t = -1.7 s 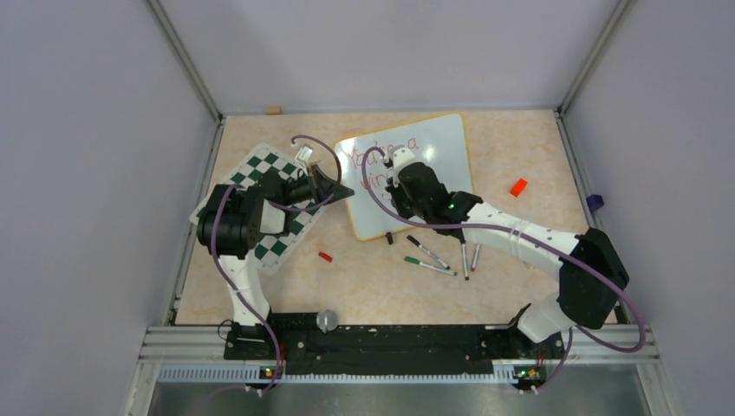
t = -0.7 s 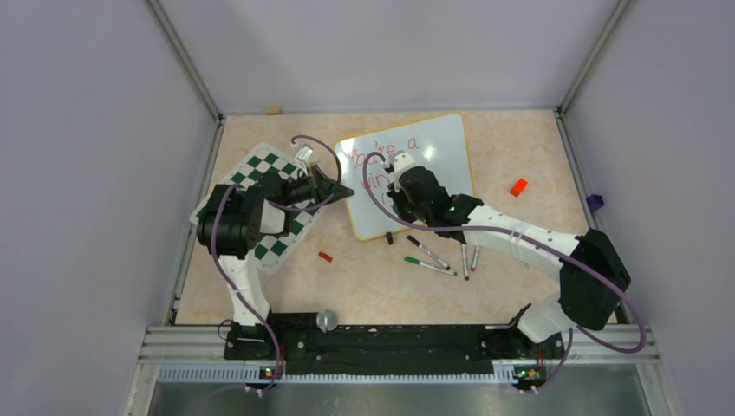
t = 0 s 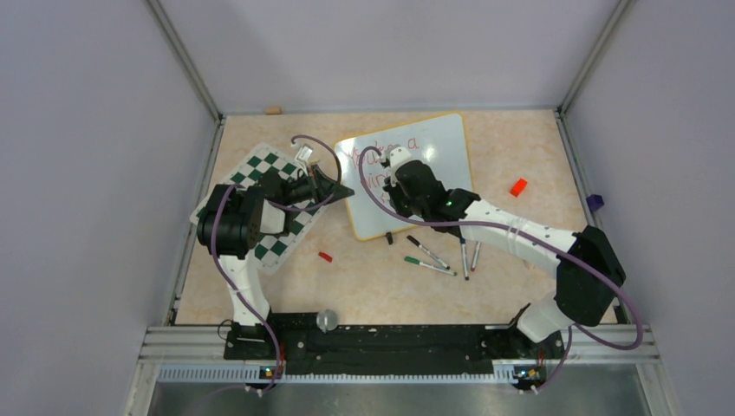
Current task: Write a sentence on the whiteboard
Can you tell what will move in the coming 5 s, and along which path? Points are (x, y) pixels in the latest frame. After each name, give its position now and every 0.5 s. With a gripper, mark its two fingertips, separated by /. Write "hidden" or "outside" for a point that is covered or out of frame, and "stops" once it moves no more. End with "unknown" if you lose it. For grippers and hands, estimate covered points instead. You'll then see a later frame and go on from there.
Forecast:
robot's right gripper: (393, 200)/(396, 199) (395, 199)/(397, 198) (398, 196)/(401, 195) (404, 200)/(406, 198) (406, 205)/(408, 204) (411, 201)/(413, 200) (411, 199)/(413, 198) (410, 196)/(412, 195) (409, 196)/(411, 194) (408, 200)/(411, 199) (413, 202)/(415, 201)

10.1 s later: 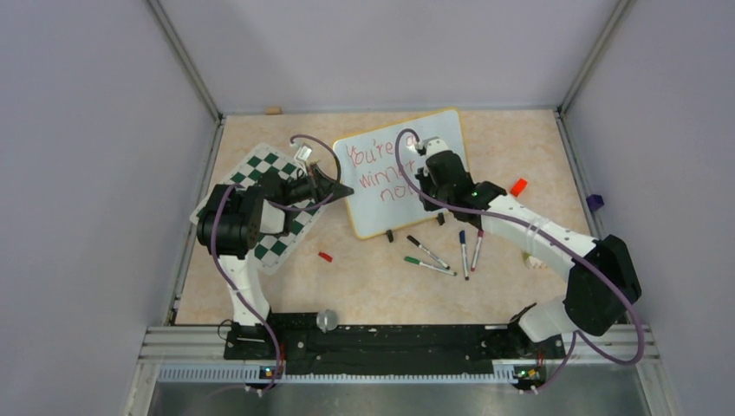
robot's right gripper: (424, 195)/(426, 195) (424, 189)/(426, 188) (424, 187)/(426, 186) (428, 193)/(430, 193) (430, 186)/(432, 185) (430, 183)/(433, 182) (440, 193)/(442, 192) (436, 195)/(438, 195) (432, 190)/(435, 190) stops

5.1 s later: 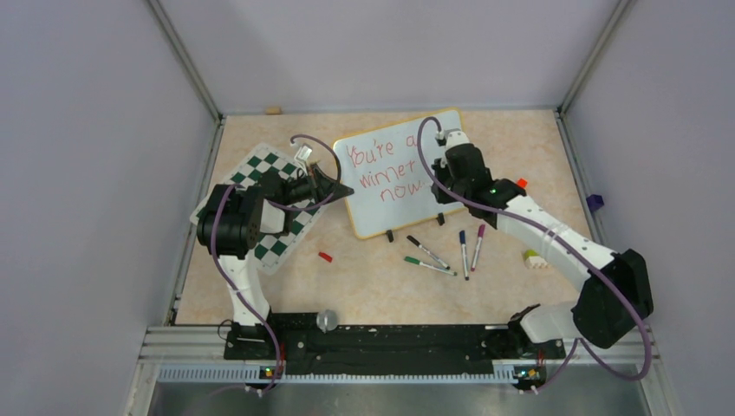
red marker with white barrel: hidden (443, 186) (445, 181) (444, 168) (443, 152) (446, 149) (445, 165) (449, 174) (455, 183) (459, 187) (454, 192)
robot's left gripper: (353, 189)/(353, 189) (351, 184)/(353, 191) (348, 182)/(351, 191) (320, 179)/(331, 185) (289, 184)/(312, 180) (240, 228)/(268, 209) (255, 252)/(280, 231) (290, 254)/(310, 233) (312, 269)/(327, 251) (323, 267)/(332, 253) (326, 255)/(326, 255)
robot's right gripper: (435, 187)/(438, 187) (441, 184)/(443, 183) (442, 179)/(445, 178) (443, 172)/(445, 171) (438, 150)/(441, 149) (440, 145)/(443, 145) (436, 162)/(439, 162) (443, 172)/(446, 172) (451, 181)/(454, 180) (457, 185)/(459, 185) (454, 190)/(457, 189)

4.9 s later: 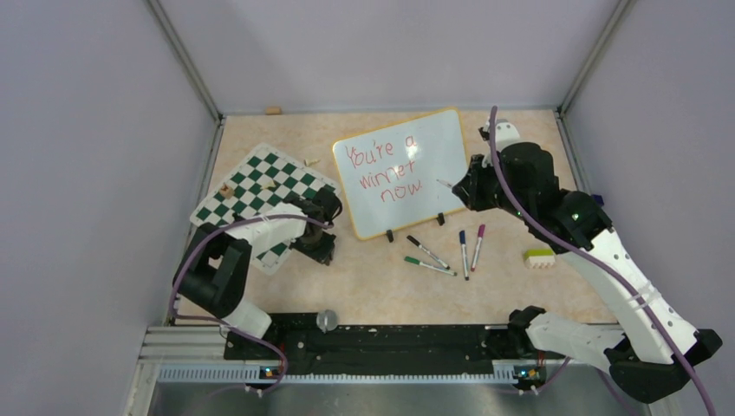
red marker with white barrel: (459, 190) (440, 198) (397, 199) (380, 201) (379, 204) (378, 208) (378, 207) (378, 210) (377, 214) (379, 214) (384, 210)
red marker cap: (325, 256) (334, 222) (344, 223) (349, 222) (351, 222) (353, 221) (354, 219) (356, 221) (356, 227) (359, 229) (365, 226)
robot's left gripper: (328, 261)/(328, 261) (337, 232)/(337, 232) (345, 232)/(345, 232) (348, 226)/(348, 226) (351, 223)/(351, 223) (352, 224)/(352, 224) (353, 223)/(353, 223) (352, 223)/(352, 223) (354, 231)/(354, 231) (358, 231)/(358, 231) (364, 229)/(364, 229)
robot's right gripper: (456, 187)/(459, 187) (432, 196)/(434, 195) (388, 194)/(390, 194) (379, 203)/(381, 203) (379, 206)/(381, 206) (380, 206)/(382, 206) (380, 206)/(382, 206) (379, 207)/(381, 206) (371, 219)/(373, 218) (373, 218)/(376, 218) (378, 216)/(380, 216)

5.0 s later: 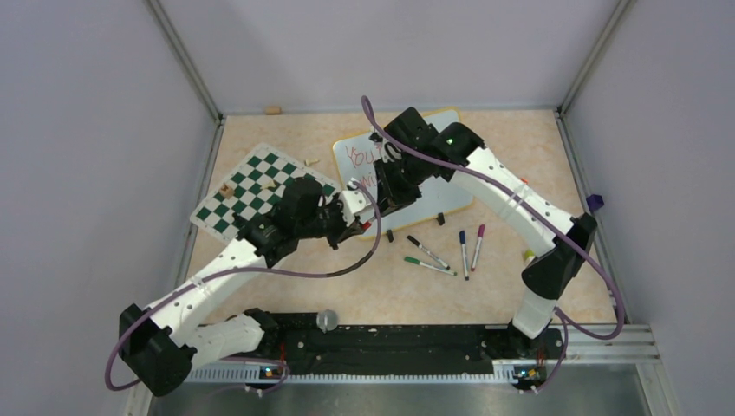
red marker with white barrel: (384, 210) (387, 215) (399, 216) (440, 232) (436, 234) (433, 240) (430, 251) (428, 254) (426, 259) stops
red marker cap: (365, 226) (369, 232) (382, 233) (422, 242) (415, 236) (411, 239) (410, 249) stops
robot's left gripper: (364, 229)/(364, 229) (367, 235)/(367, 235) (369, 228)/(372, 234) (349, 207)/(368, 225) (317, 206)/(343, 213) (283, 211)/(310, 210) (265, 211)/(293, 207) (255, 209)/(282, 205) (248, 207)/(273, 203) (257, 201)/(278, 200) (263, 200)/(282, 199)
robot's right gripper: (378, 216)/(380, 216) (380, 222)/(383, 221) (388, 220)/(390, 220) (437, 235)/(440, 236) (431, 236)/(433, 237) (422, 235)/(430, 239) (434, 226)/(454, 234) (467, 203)/(492, 208) (498, 193)/(526, 201) (501, 200)/(531, 208) (493, 195)/(527, 199)

